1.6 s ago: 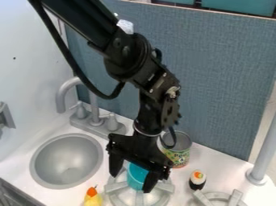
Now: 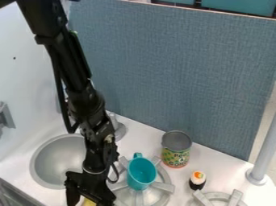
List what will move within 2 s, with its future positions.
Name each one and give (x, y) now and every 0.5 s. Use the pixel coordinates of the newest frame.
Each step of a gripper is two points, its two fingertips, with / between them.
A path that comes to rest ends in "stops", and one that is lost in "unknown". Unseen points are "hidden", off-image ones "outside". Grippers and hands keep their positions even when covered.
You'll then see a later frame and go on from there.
yellow toy duck: (93, 200) (103, 199) hidden hidden hidden
black robot gripper: (71, 204)/(102, 204) (91, 200)/(107, 203) outside outside outside

